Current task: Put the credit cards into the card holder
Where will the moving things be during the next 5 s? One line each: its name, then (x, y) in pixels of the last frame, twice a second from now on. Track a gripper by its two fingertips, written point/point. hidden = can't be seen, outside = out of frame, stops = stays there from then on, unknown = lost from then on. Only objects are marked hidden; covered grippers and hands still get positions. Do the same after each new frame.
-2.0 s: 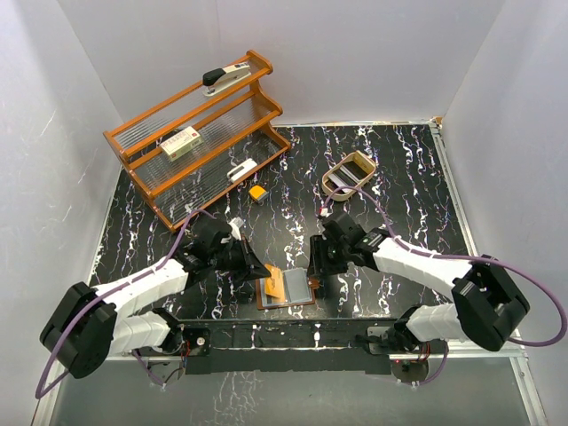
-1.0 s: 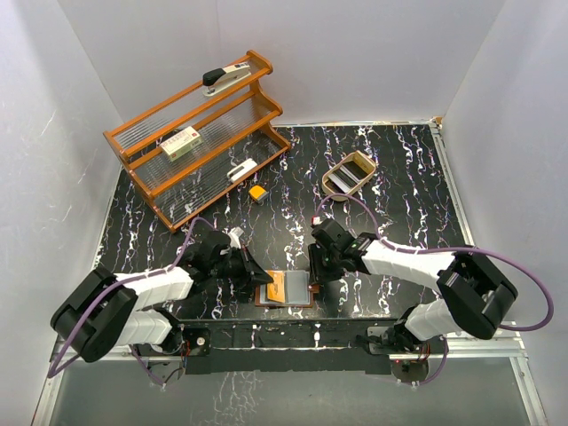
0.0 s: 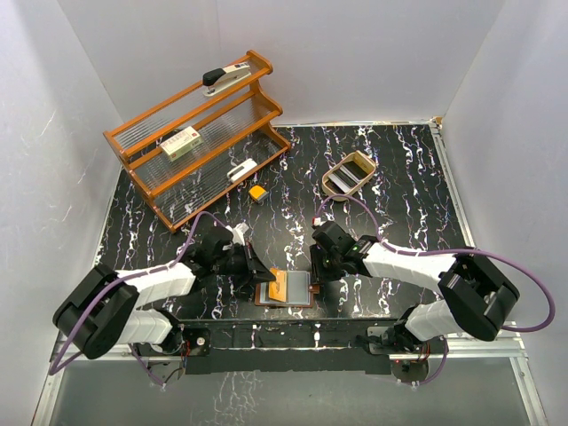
robot's left gripper: (274, 278)/(275, 277) (276, 280)/(276, 279) (277, 279)/(277, 278) (276, 281)/(277, 281) (275, 278)/(276, 278) (281, 280)/(282, 279) (277, 271)/(287, 266) (273, 273)/(283, 269) (275, 276)/(277, 276) (276, 277)/(277, 276) (281, 275)/(283, 275)

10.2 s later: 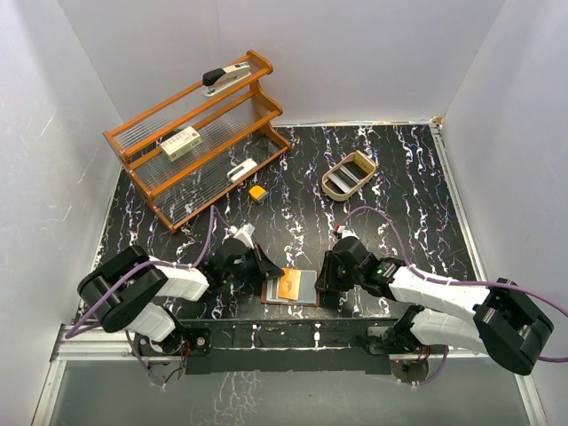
orange credit card: (289, 284) (293, 285) (296, 286) (297, 287) (304, 287) (307, 287) (307, 287) (307, 287) (311, 286) hidden hidden
robot's left gripper: (283, 272)/(283, 271) (284, 274)/(291, 271) (277, 271)/(289, 266) (284, 277)/(294, 272) (299, 281)/(307, 277) (291, 276)/(302, 272) (260, 276)/(274, 270) (264, 285)/(276, 279) (268, 286)/(281, 279) (281, 274)/(288, 268) (283, 270)/(284, 269)
robot's right gripper: (316, 285)/(322, 285) (316, 285)/(322, 285) (318, 287)/(328, 288) (317, 287)/(327, 288) (315, 287)/(324, 287) (316, 285)/(327, 285) (315, 281)/(326, 278) (302, 247)/(312, 243) (321, 282)/(337, 280) (317, 283)/(330, 283) (310, 283)/(322, 283)

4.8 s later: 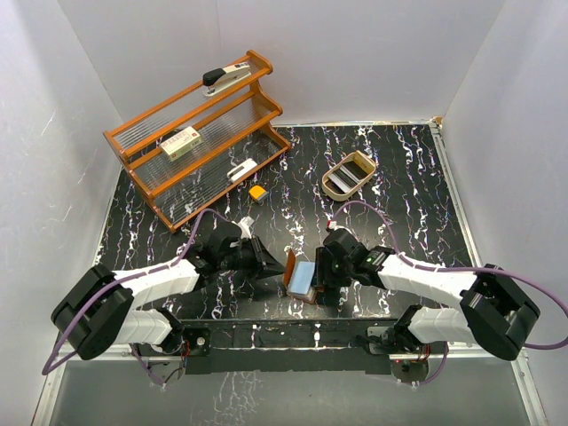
brown leather card holder: (301, 279) (289, 278) (278, 278) (271, 278) (266, 278) (261, 278) (257, 279) (254, 280) (257, 280) (262, 280) (263, 280)
robot's left gripper: (284, 271)/(286, 270) (270, 271)/(271, 271) (255, 275)/(256, 275) (246, 275)/(247, 274) (240, 276)/(241, 275) (239, 277)/(240, 276) (237, 277)/(238, 277) (230, 280)/(232, 280) (237, 277)/(239, 276) (255, 278)/(261, 275) (259, 281)/(263, 279)
robot's right gripper: (312, 283)/(325, 284) (298, 276)/(309, 273) (294, 270)/(300, 260) (302, 289)/(305, 277) (286, 288)/(287, 274) (278, 285)/(278, 273) (276, 282)/(276, 277) (274, 282)/(274, 278) (270, 281)/(270, 277) (271, 283)/(272, 279) (274, 283)/(275, 279)

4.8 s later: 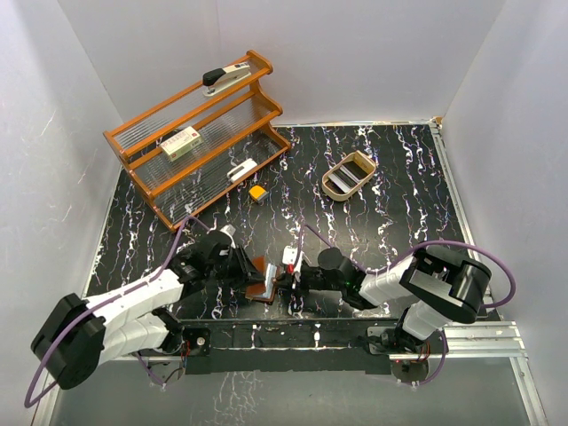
brown leather card holder: (262, 280) (265, 281) (266, 281) (267, 281) (267, 281) (272, 281) stops
robot's right gripper: (274, 283)/(275, 280) (275, 283)/(276, 280) (278, 285)/(279, 280) (276, 284)/(281, 273) (283, 278)/(292, 274) (281, 278)/(291, 279) (277, 276)/(285, 277) (276, 277)/(283, 278) (282, 272)/(290, 272) (284, 276)/(291, 276) (283, 278)/(289, 278)

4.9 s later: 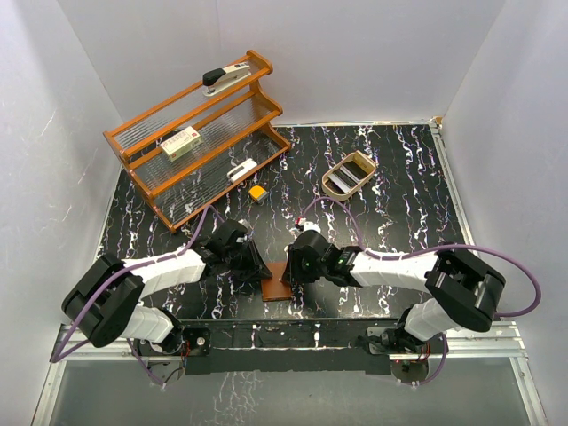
brown leather card holder: (276, 281) (276, 281) (276, 281) (276, 281) (276, 281) (276, 281) (272, 280) (264, 278) (257, 276) stops
robot's left gripper: (268, 276)/(271, 275) (268, 276)/(271, 275) (268, 276)/(271, 275) (268, 276)/(271, 275) (268, 276)/(271, 275) (268, 276)/(271, 275) (268, 276)/(271, 275) (268, 277)/(271, 275) (256, 277)/(261, 274) (237, 274)/(245, 270) (231, 253)/(242, 249)
robot's right gripper: (283, 278)/(289, 278) (279, 278)/(285, 277) (280, 278)/(285, 277) (280, 276)/(285, 276) (280, 278)/(284, 277) (280, 278)/(283, 277) (280, 278)/(283, 278) (281, 280)/(283, 280) (266, 276)/(268, 276) (260, 271)/(264, 271) (270, 251)/(289, 246)

